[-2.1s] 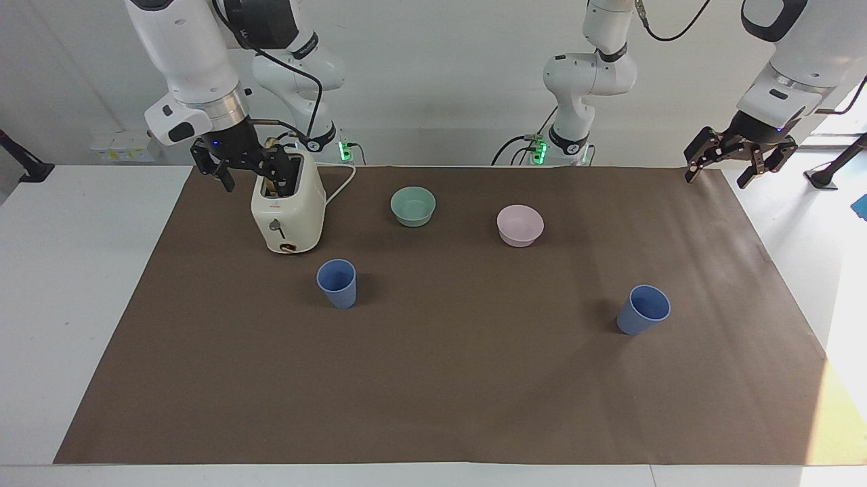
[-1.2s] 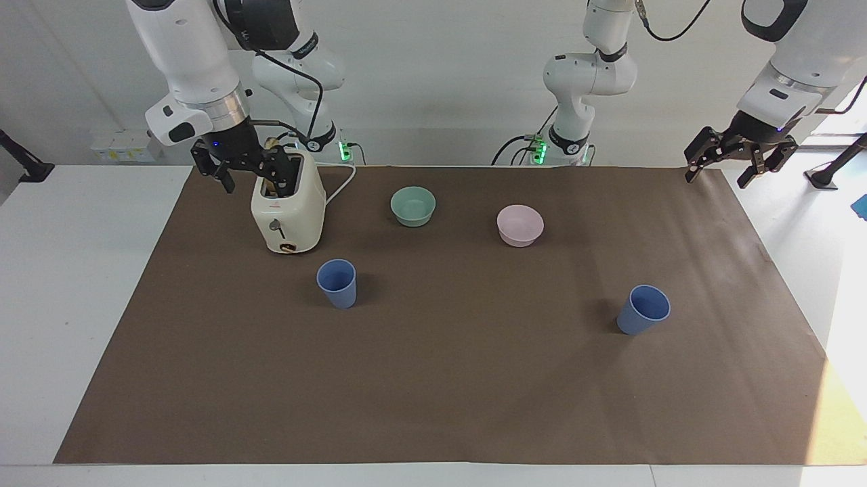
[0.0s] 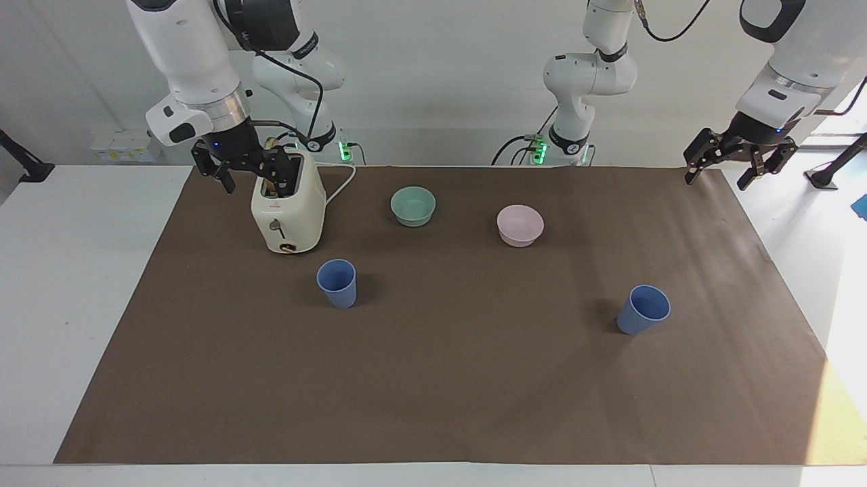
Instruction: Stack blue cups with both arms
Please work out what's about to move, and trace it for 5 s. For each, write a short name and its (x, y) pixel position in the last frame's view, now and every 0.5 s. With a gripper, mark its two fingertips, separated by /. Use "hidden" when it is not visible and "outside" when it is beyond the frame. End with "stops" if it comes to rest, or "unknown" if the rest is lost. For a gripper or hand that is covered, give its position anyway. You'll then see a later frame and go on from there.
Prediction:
blue cup: (643, 310) (643, 310) (643, 310) (643, 310) (643, 310) (643, 310) (643, 310) (643, 310) (637, 307) (624, 306) (551, 299)
robot's left gripper: (692, 181)/(741, 185) (690, 200)/(739, 204) (689, 233)/(736, 236) (679, 258)/(725, 261) (661, 278)/(705, 282) (653, 284)/(696, 288) (650, 297)/(692, 300) (645, 298)/(678, 302) (657, 301)/(659, 301) (643, 300)/(645, 301) (569, 293)/(571, 293)

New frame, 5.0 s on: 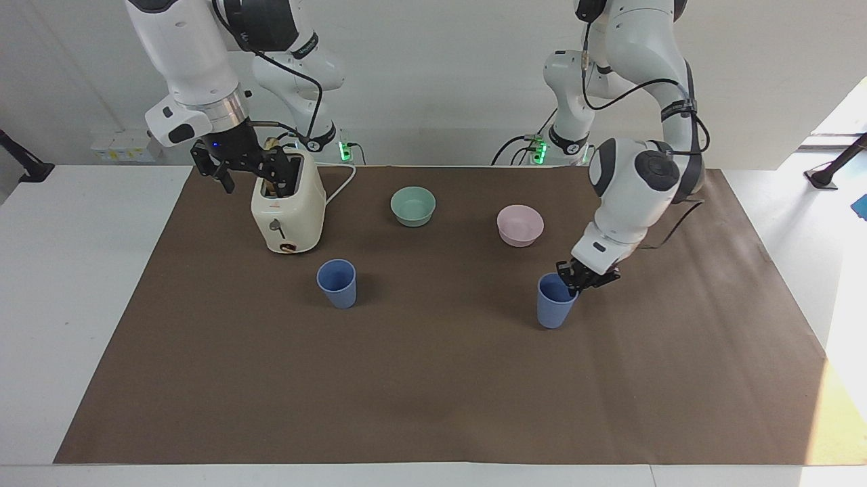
blue cup: (555, 300) (502, 289) (480, 285) stops
blue cup: (337, 283) (337, 283) (337, 283) (337, 283) (337, 283) (337, 283) (337, 283) (340, 285) (367, 274) (417, 260) (465, 258)
robot's left gripper: (573, 294)/(575, 294) (498, 273)/(499, 272) (486, 273)/(499, 270) (497, 271)/(533, 266) (590, 242)/(632, 244) (663, 211)/(708, 214) (689, 192)/(736, 197) stops
robot's right gripper: (233, 190)/(280, 195) (233, 190)/(280, 195) (233, 190)/(280, 195) (237, 209)/(283, 213) (261, 246)/(304, 249) (291, 282)/(331, 284) (298, 281)/(334, 283) (316, 287)/(322, 287) (342, 276)/(344, 276) (408, 245)/(411, 246) (449, 250)/(452, 251)

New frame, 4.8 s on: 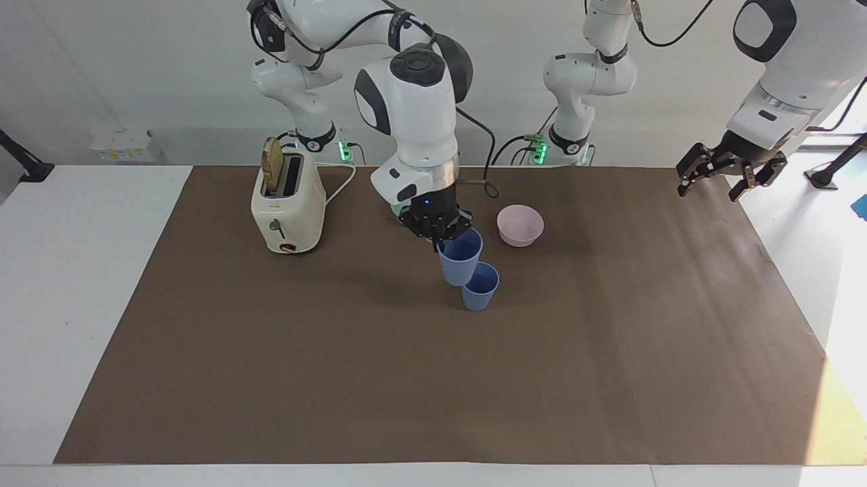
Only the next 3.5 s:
blue cup: (459, 257) (478, 259) (484, 266) (481, 278) stops
robot's right gripper: (436, 249)/(438, 250) (462, 251)/(465, 252) (466, 263)/(468, 263) (459, 270)/(473, 271) (430, 257)/(473, 263) (348, 213)/(396, 221) (257, 189)/(309, 194) (231, 215)/(281, 217)

